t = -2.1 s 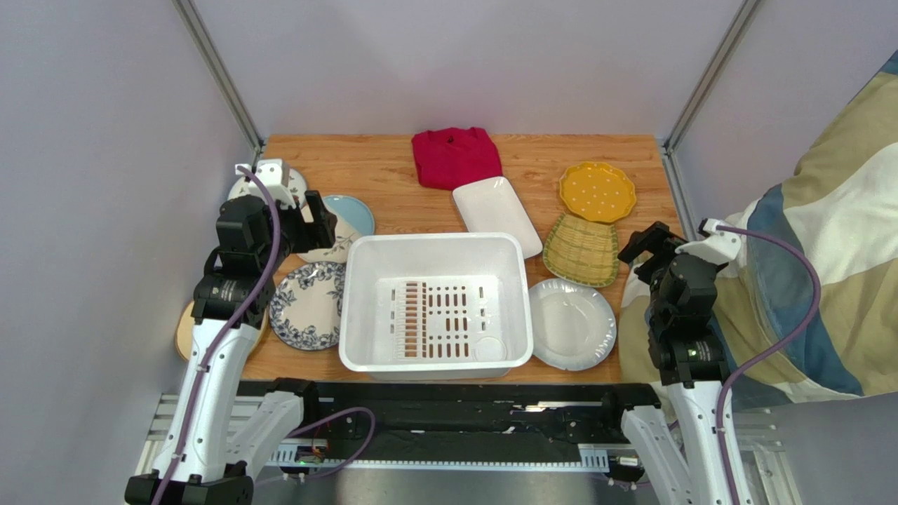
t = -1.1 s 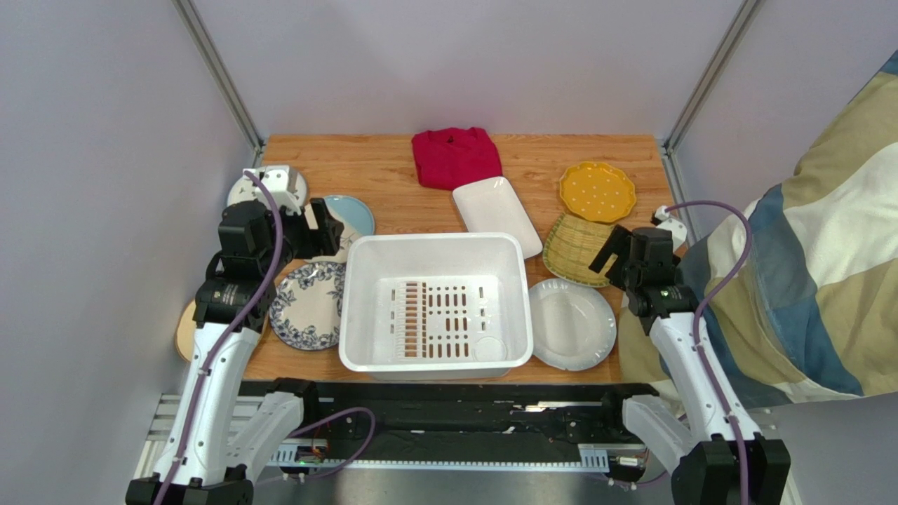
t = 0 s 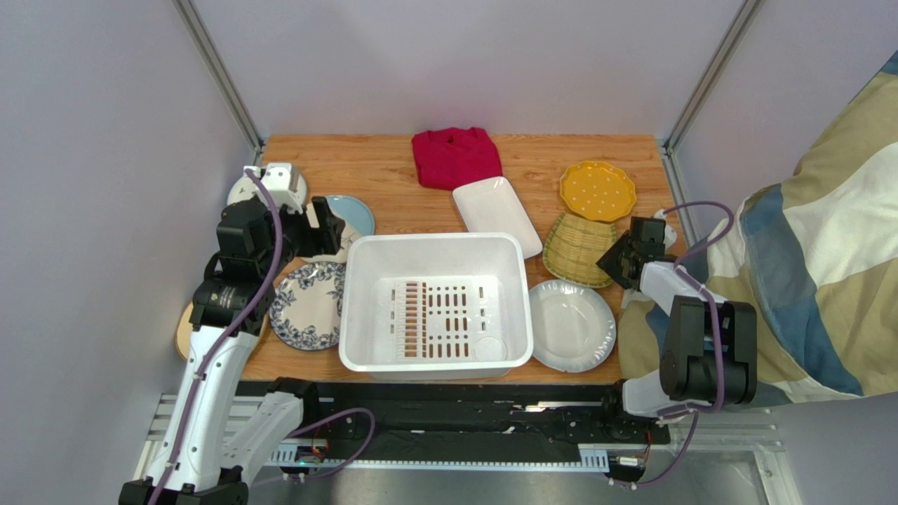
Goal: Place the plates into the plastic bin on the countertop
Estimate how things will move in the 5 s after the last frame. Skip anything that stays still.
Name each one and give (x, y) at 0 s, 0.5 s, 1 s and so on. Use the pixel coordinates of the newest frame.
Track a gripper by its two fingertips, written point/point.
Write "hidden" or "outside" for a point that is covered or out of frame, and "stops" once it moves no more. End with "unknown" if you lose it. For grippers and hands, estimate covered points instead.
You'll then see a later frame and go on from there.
woven bamboo plate: (581, 251) (588, 244) (609, 230) (567, 214) (467, 248) (424, 289) (397, 278) (400, 286) (410, 302) stops
white plastic bin: (436, 306) (436, 306) (436, 306) (436, 306) (436, 306) (436, 303) (427, 290) stops
left gripper: (338, 252)/(321, 199) (327, 237)/(309, 185) (330, 243)/(312, 190) stops
right gripper: (598, 262)/(615, 278) (609, 255)/(616, 264) (630, 252)/(632, 261) (597, 229)/(604, 246) (501, 248)/(509, 261) (455, 282)/(462, 289) (427, 278)/(434, 285) (428, 288)/(435, 293) (437, 303)/(446, 309) (434, 304)/(448, 311) (431, 300)/(452, 311)

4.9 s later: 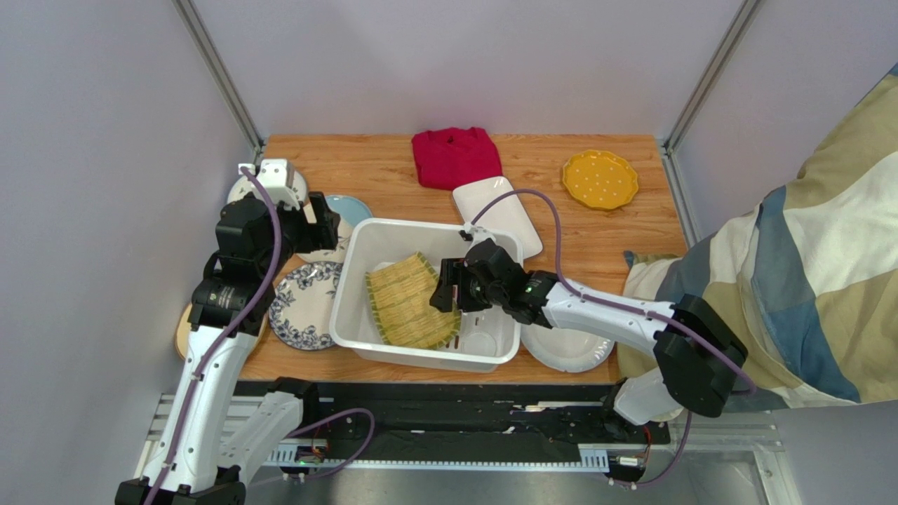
woven bamboo plate: (413, 303) (431, 307) stops
white round plate: (568, 325) (568, 325) (568, 325) (568, 325) (568, 325) (568, 325) (568, 325) (566, 323) (561, 318) (561, 312) (561, 298)
right gripper: (431, 303)/(452, 313) (431, 285)/(453, 302) (494, 236)/(511, 263) (552, 258)/(575, 281) (590, 279)/(616, 303) (599, 288)/(624, 315) (594, 293)/(620, 318) (585, 298)/(611, 318) (580, 301)/(602, 312) (583, 299)/(598, 308) (592, 280)/(600, 287)

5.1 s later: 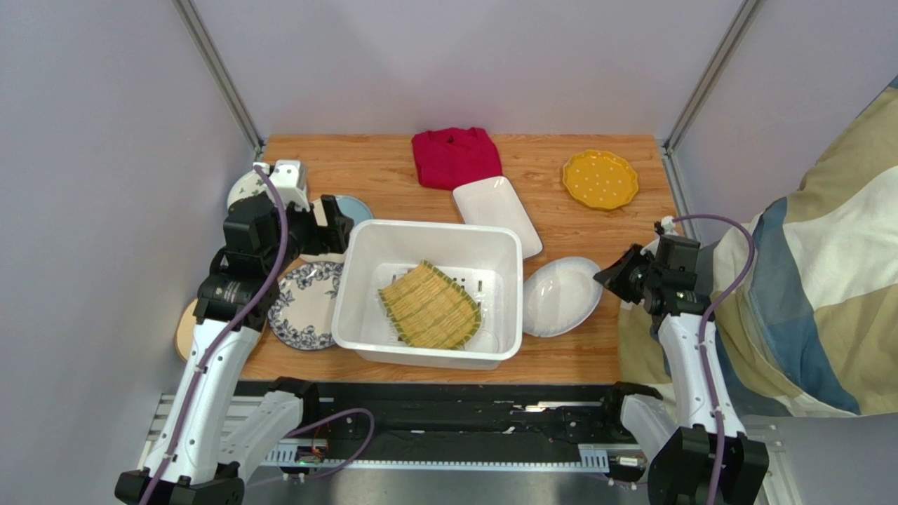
white round plate: (561, 296) (564, 299) (585, 281) (588, 237) (563, 206) (478, 236) (436, 269) (421, 282) (416, 289) (411, 289) (404, 292)
right gripper: (593, 276)/(600, 283) (598, 281)/(605, 288) (619, 263)/(625, 274) (626, 220)/(631, 234) (601, 185)/(610, 202) (512, 203)/(521, 215) (462, 231)/(470, 239) (447, 244)/(455, 251) (442, 253)/(450, 260) (438, 254)/(446, 260) (428, 253)/(438, 261)

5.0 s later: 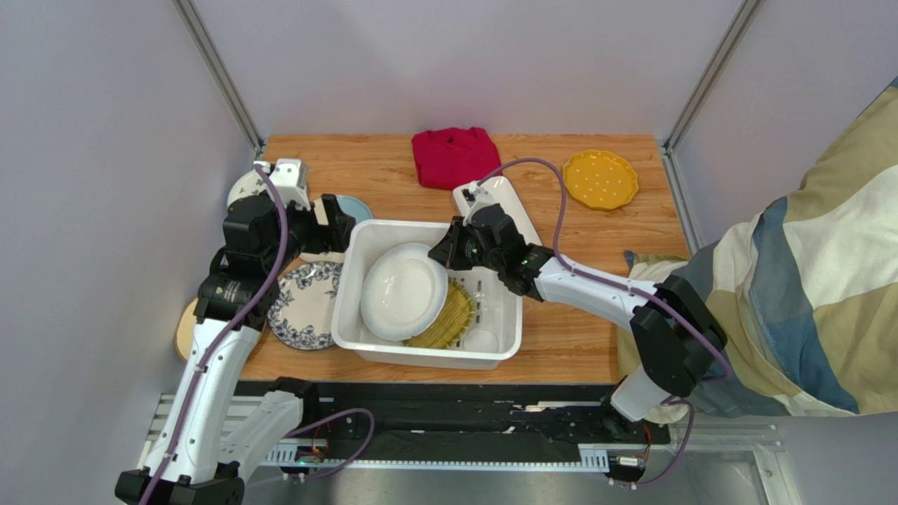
white round plate: (404, 292) (408, 296) (417, 304) (417, 303) (420, 301) (432, 302) stops
right gripper: (428, 252)/(438, 261) (432, 264)/(445, 273) (434, 289)/(452, 297) (431, 281)/(452, 292) (421, 275)/(446, 287) (424, 272)/(449, 284) (465, 240)/(486, 256) (544, 188)/(558, 207) (586, 181)/(605, 198) (612, 181)/(639, 209) (613, 189)/(638, 213)

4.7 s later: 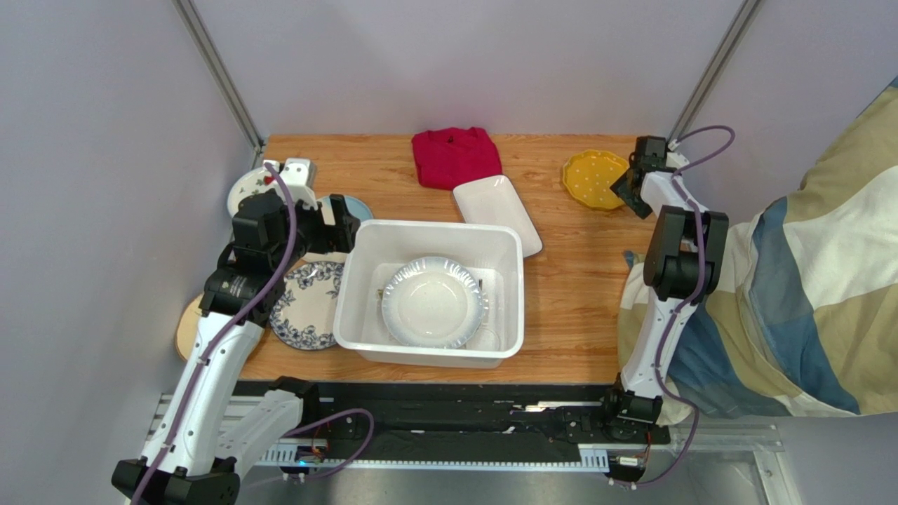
yellow polka-dot plate: (599, 180) (596, 181) (592, 184) (588, 186) (584, 179) (572, 169) (531, 180) (478, 219) (437, 257) (411, 285) (403, 298)
right gripper: (610, 188)/(641, 216) (615, 190)/(635, 210) (620, 189)/(630, 203) (621, 186)/(627, 196) (621, 185)/(628, 194) (613, 176)/(621, 186) (577, 178)/(585, 188) (522, 203)/(530, 211) (475, 230)/(484, 237) (446, 253)/(454, 259) (436, 268)/(444, 272)

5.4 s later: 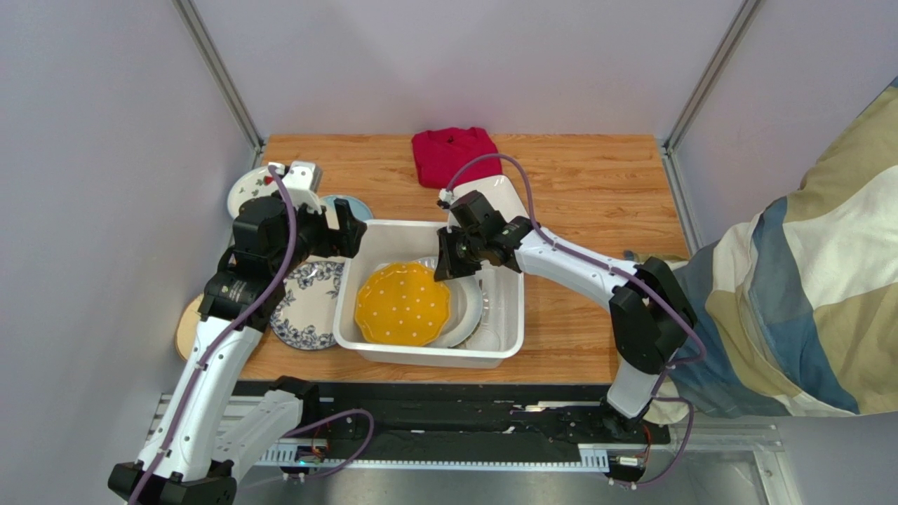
right gripper: (434, 276)/(442, 279) (431, 280)/(444, 280) (423, 282)/(442, 282) (420, 280)/(442, 282) (425, 273)/(447, 280) (448, 236)/(473, 256) (522, 196)/(543, 215) (545, 213)/(566, 224) (533, 229)/(555, 236) (523, 229)/(543, 235) (521, 230)/(532, 233)

